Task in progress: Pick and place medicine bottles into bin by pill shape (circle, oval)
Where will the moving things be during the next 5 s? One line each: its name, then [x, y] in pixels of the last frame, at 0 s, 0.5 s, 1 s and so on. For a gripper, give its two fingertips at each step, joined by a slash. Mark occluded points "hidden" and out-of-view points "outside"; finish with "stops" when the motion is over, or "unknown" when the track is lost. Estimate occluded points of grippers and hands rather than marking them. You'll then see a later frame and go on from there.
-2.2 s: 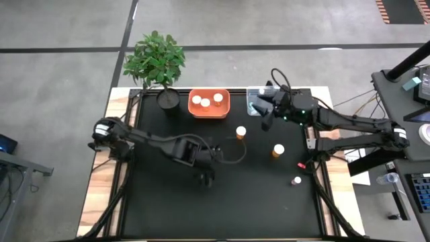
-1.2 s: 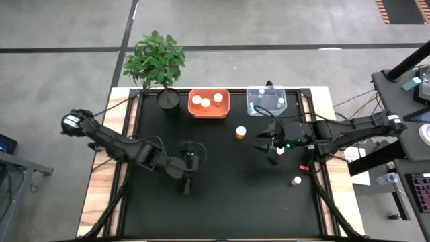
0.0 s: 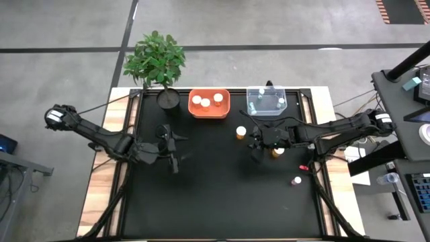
left gripper: [188, 138]/[191, 155] [187, 136]/[191, 152] [187, 133]/[190, 149] [186, 131]/[190, 147] [185, 130]/[189, 146] stops
right gripper: [247, 146]/[249, 134] [244, 144]/[246, 132] [242, 141]/[243, 129] [240, 140]/[241, 127] [238, 139]/[240, 126] [237, 139]/[239, 126] [238, 140]/[240, 127] [239, 138]/[241, 130] [235, 134]/[236, 127] [229, 129]/[230, 122] [222, 120]/[225, 113]

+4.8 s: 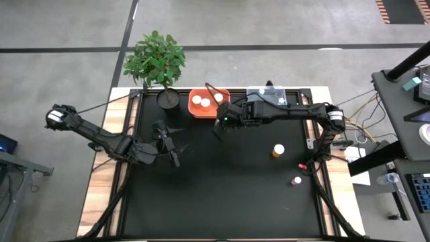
amber pill bottle with white cap: hidden [220, 110] [217, 110] [213, 107] [212, 102] [212, 101] [212, 105] stops
right gripper: [224, 123]/[226, 116] [219, 116]/[222, 109] [216, 115]/[218, 108] [212, 112]/[215, 104] [210, 107]/[214, 99] [210, 106]/[214, 98] [210, 110]/[214, 102] [210, 111]/[215, 102] [210, 111]/[216, 101] [213, 126]/[217, 114] [227, 159]/[227, 147]

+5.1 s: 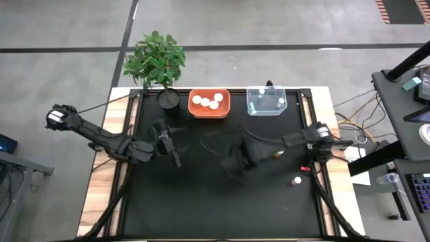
right gripper: [232, 167]/[230, 155] [274, 189]/[268, 179] [288, 195]/[280, 186] [290, 192]/[283, 183] [294, 186]/[287, 177] [296, 184]/[290, 175] [296, 187]/[290, 177] stops

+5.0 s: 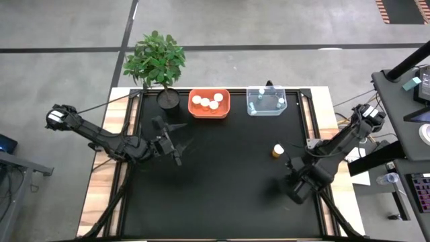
left gripper: [187, 124]/[193, 138] [187, 124]/[193, 138] [188, 123]/[194, 138] [190, 121]/[196, 135] [190, 119]/[197, 133] [191, 118]/[197, 132] [191, 118]/[197, 132] [191, 118]/[197, 132] [191, 118]/[197, 132] [197, 124]/[201, 139] [213, 130]/[217, 146]
right gripper: [295, 186]/[290, 180] [277, 178]/[274, 173] [265, 139]/[265, 133] [265, 103]/[268, 98] [265, 100]/[268, 95] [264, 101]/[268, 95] [263, 101]/[268, 95] [261, 100]/[269, 92] [260, 111]/[265, 101] [259, 127]/[262, 117] [265, 134]/[267, 124]

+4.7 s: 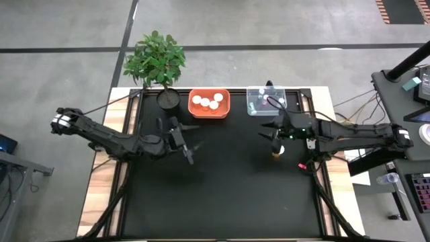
left gripper: [200, 126]/[204, 142] [221, 132]/[225, 149] [243, 138]/[247, 156] [263, 143]/[267, 162] [273, 143]/[276, 160] [280, 142]/[282, 158] [279, 142]/[281, 157] [278, 144]/[279, 159] stops
right gripper: [258, 133]/[261, 124] [269, 134]/[271, 124] [281, 136]/[282, 124] [291, 136]/[291, 124] [296, 136]/[296, 125] [300, 136]/[300, 125] stops

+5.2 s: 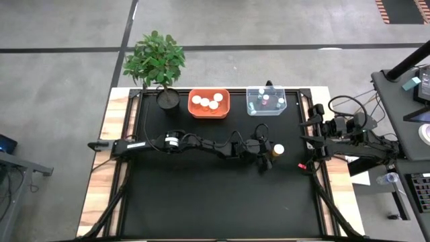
amber pill bottle with white cap: [277, 151] [277, 151] [277, 151] [277, 151] [280, 150] [270, 149] [239, 150] [216, 156] [206, 161] [203, 164] [201, 167]
left gripper: [277, 147]/[277, 161] [277, 148]/[278, 159] [277, 149]/[278, 157] [277, 149]/[278, 157] [280, 147]/[281, 156] [270, 146]/[271, 155] [240, 147]/[240, 157] [217, 153]/[216, 162] [208, 158]/[206, 168] [205, 162]/[203, 172] [203, 165]/[200, 175]
right gripper: [300, 136]/[300, 125] [300, 136]/[300, 125] [300, 136]/[300, 125] [300, 136]/[300, 125] [300, 136]/[300, 125] [300, 136]/[299, 125] [277, 133]/[277, 123] [250, 136]/[252, 120] [230, 146]/[229, 127] [215, 157]/[209, 141] [203, 165]/[193, 152]

